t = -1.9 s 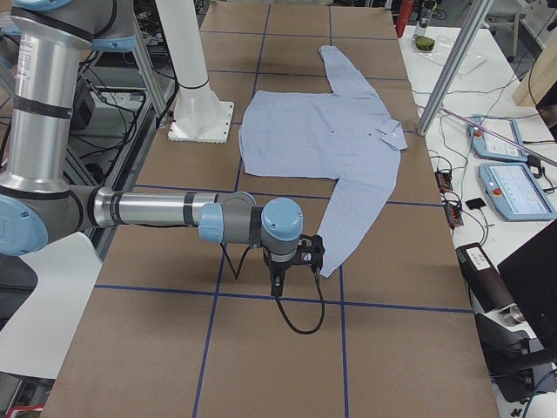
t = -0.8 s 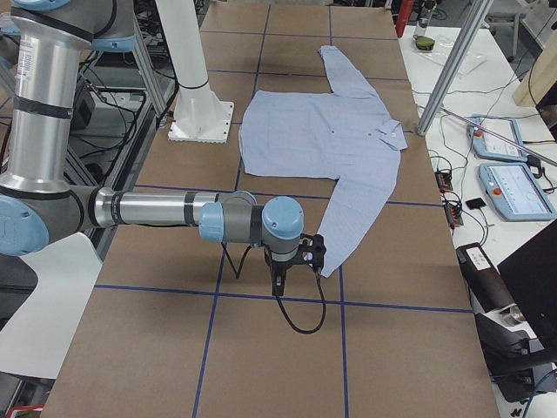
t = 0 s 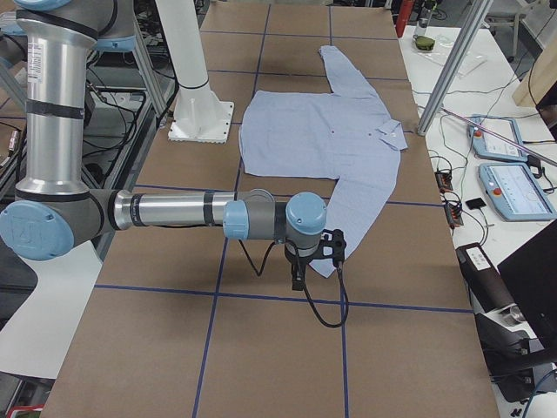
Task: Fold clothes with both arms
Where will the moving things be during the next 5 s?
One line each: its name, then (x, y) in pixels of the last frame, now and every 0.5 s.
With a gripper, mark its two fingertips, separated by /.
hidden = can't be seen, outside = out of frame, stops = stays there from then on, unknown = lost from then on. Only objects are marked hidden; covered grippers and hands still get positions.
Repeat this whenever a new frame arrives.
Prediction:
robot's right gripper: (297, 252)/(296, 283) (306, 249)/(307, 278) (313, 259)/(312, 286) (315, 252)/(313, 278) (313, 251)/(312, 274) (311, 253)/(310, 270) (308, 253)/(308, 267) (308, 255)/(307, 266) (308, 258)/(308, 264) (307, 259)/(307, 259) (312, 244)/(312, 244)

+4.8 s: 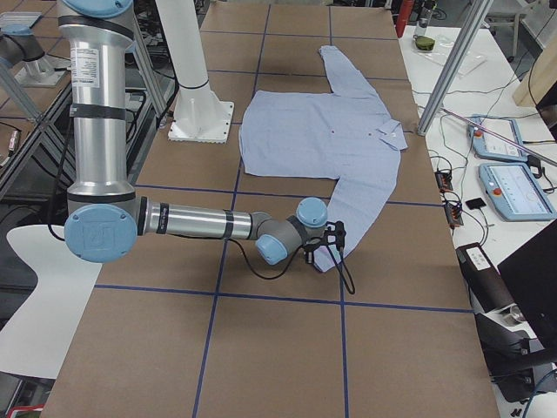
light blue shirt: (328, 146) (328, 144) (328, 141) (327, 135) (325, 129) stops
robot's left gripper: outside outside outside outside outside outside outside outside outside/(332, 1) (333, 12)/(332, 18) (325, 32)/(328, 37)
robot's right gripper: (309, 253)/(309, 253) (317, 227)/(317, 227) (337, 184)/(337, 184) (351, 116)/(351, 116) (355, 82)/(355, 82) (353, 83)/(353, 83) (344, 93)/(344, 94) (337, 92)/(339, 97) (335, 81)/(338, 95) (334, 82)/(337, 95) (336, 101)/(342, 115)

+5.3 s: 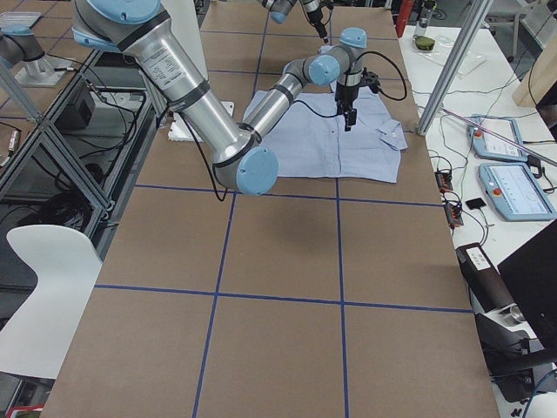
robot's left gripper: (322, 39)/(326, 43) (322, 39)/(326, 44) (323, 40)/(327, 45) (324, 42)/(327, 46) (324, 46)/(326, 49) (324, 47)/(326, 50) (324, 47)/(325, 49) (324, 47)/(325, 49) (325, 47)/(325, 47) (324, 47)/(324, 47) (335, 45)/(335, 45)
robot's right gripper: (339, 116)/(347, 130) (339, 122)/(348, 138) (338, 123)/(348, 139) (338, 123)/(347, 140) (338, 125)/(347, 141) (337, 124)/(347, 141) (337, 124)/(346, 141) (337, 125)/(346, 141) (337, 125)/(346, 141) (331, 136)/(339, 153) (327, 148)/(334, 165)

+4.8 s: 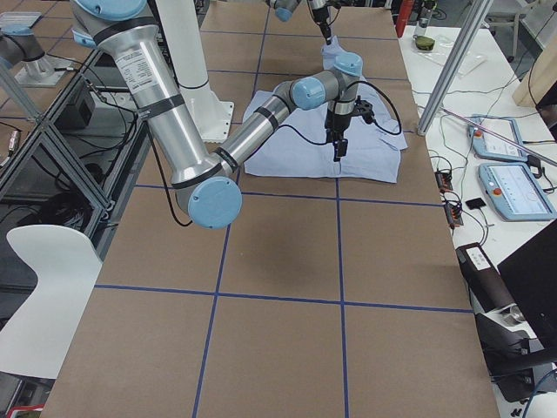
robot's left gripper: (328, 46)/(328, 46) (344, 47)/(344, 48) (353, 66)/(354, 66) (361, 80)/(361, 80) (362, 85)/(362, 85) (354, 101)/(354, 101) (339, 126)/(339, 126) (327, 137)/(327, 137) (326, 134)/(330, 136) (322, 124)/(329, 127) (315, 95)/(318, 99)
robot's right gripper: (328, 144)/(336, 161) (325, 154)/(331, 171) (318, 158)/(324, 176) (318, 160)/(324, 178) (319, 160)/(325, 178) (319, 160)/(325, 179) (319, 161)/(325, 179) (319, 161)/(325, 179) (319, 161)/(325, 179) (318, 157)/(323, 176) (309, 144)/(310, 164)

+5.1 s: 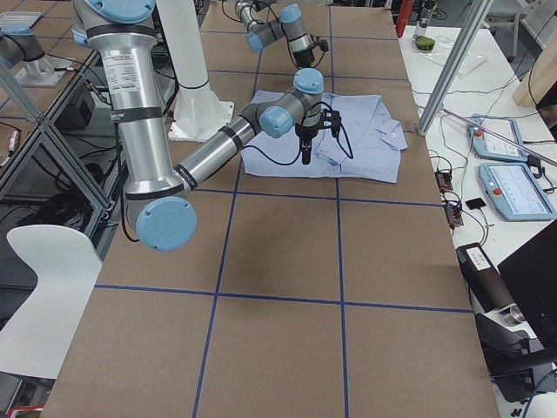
robot's left gripper: (314, 90)/(317, 95) (309, 68)/(311, 73) stops
robot's right gripper: (306, 143)/(306, 163) (278, 143)/(276, 161) (260, 148)/(258, 165) (257, 157)/(254, 173) (251, 159)/(249, 174) (247, 162)/(245, 173) (247, 166)/(245, 176) (247, 166)/(245, 176) (246, 168)/(245, 176) (246, 170)/(245, 176) (246, 171)/(246, 172)

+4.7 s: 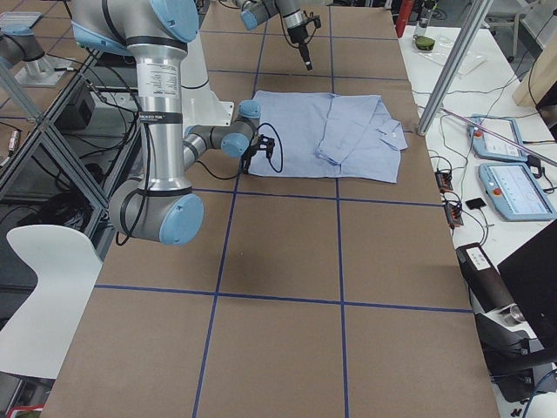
robot's left gripper: (309, 66)/(310, 71) (309, 66)/(310, 71) (301, 69)/(302, 76) (282, 79)/(285, 86) (265, 85)/(270, 94) (260, 88)/(264, 97) stops
robot's right gripper: (246, 172)/(245, 174) (247, 169)/(246, 170) (251, 161)/(251, 162) (256, 156)/(256, 157) (258, 154)/(258, 155) stops

